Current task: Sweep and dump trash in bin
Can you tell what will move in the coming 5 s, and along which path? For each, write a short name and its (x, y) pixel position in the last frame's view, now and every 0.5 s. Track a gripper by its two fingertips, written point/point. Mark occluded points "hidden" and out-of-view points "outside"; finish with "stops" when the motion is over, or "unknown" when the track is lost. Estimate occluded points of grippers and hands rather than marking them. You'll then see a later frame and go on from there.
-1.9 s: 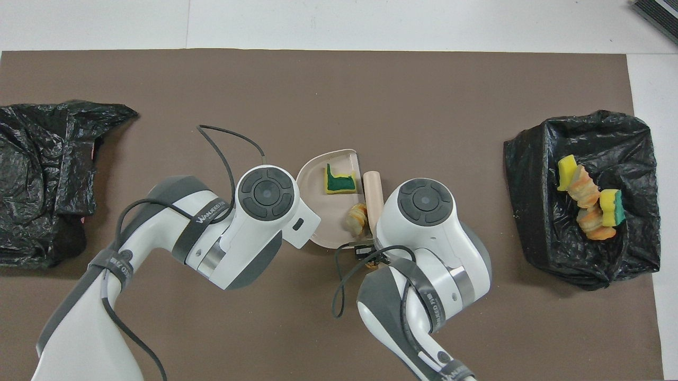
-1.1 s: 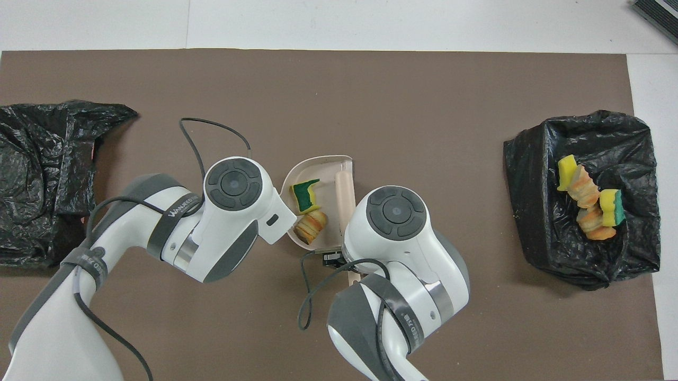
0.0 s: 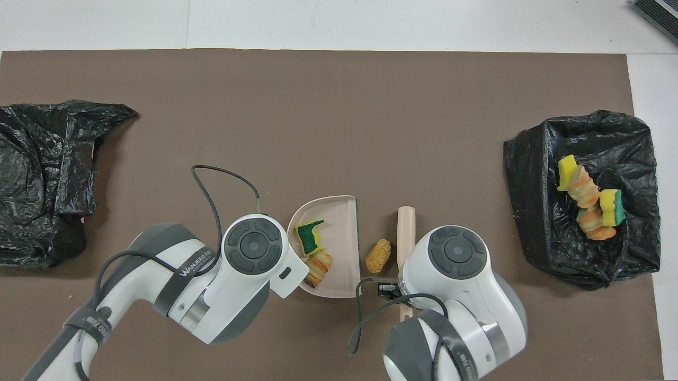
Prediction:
beige dustpan: (311, 248) (315, 250) (310, 232) (298, 208) (257, 180) (191, 160) (87, 172) (19, 194) (7, 192) (4, 190) hidden
beige hand brush: (406, 262) (370, 260) (350, 249) (353, 237) (348, 241) (324, 275) (312, 320) (309, 331) stops
green and yellow sponge: (309, 237) (312, 238) (309, 226) (293, 203) (251, 175) (185, 155) (86, 165) hidden hidden hidden hidden
striped toy croissant: (317, 269) (320, 270) (319, 254) (305, 233) (264, 208) (198, 192) (94, 205) (10, 222) hidden hidden (4, 214)
golden brown toy nugget: (378, 255) (335, 249) (330, 231) (315, 207) (272, 177) (204, 156) (103, 167) (18, 184) hidden hidden (25, 170)
robot's left gripper: (262, 256)/(262, 242) (266, 261)/(265, 248) (264, 248)/(263, 235) (252, 226)/(249, 213) (199, 198)/(197, 184) (125, 181)/(123, 166) (9, 189)/(10, 173) outside outside outside outside
robot's right gripper: (411, 300)/(399, 298) (377, 298)/(366, 298) (355, 284)/(343, 284) (358, 274)/(346, 274) (355, 273)/(343, 272) (330, 307)/(317, 306) (319, 363)/(307, 363) (316, 376)/(304, 377) (321, 374)/(299, 375) (331, 329)/(289, 327) (386, 244)/(341, 240)

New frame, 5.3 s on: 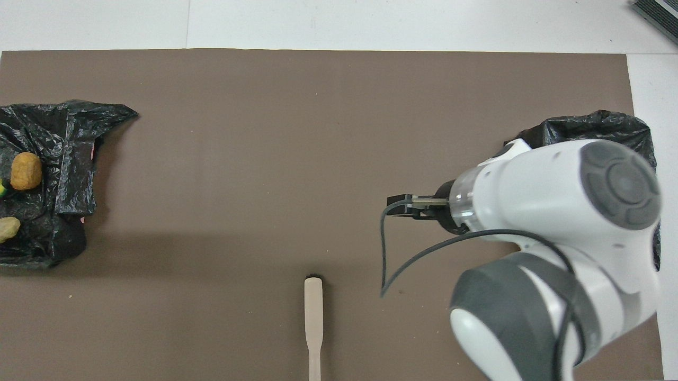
beige dustpan: hidden (12, 191) (60, 175) (122, 161) (199, 152) (257, 161) (310, 170) (320, 174) stops
robot's left gripper: outside outside outside (81, 210)/(66, 201) (192, 203)/(175, 200) (275, 208)/(260, 207) (325, 212)/(312, 212) (327, 200)/(294, 204) (265, 159)/(223, 171) (201, 140)/(155, 149) (144, 148)/(94, 148)
robot's right gripper: (457, 208)/(409, 204) (542, 184)/(488, 179) (589, 181)/(531, 173) (620, 177)/(560, 169) (626, 177)/(565, 169) (622, 180)/(563, 171) (619, 182)/(559, 177) (620, 181)/(560, 176) (613, 182)/(554, 176) stops

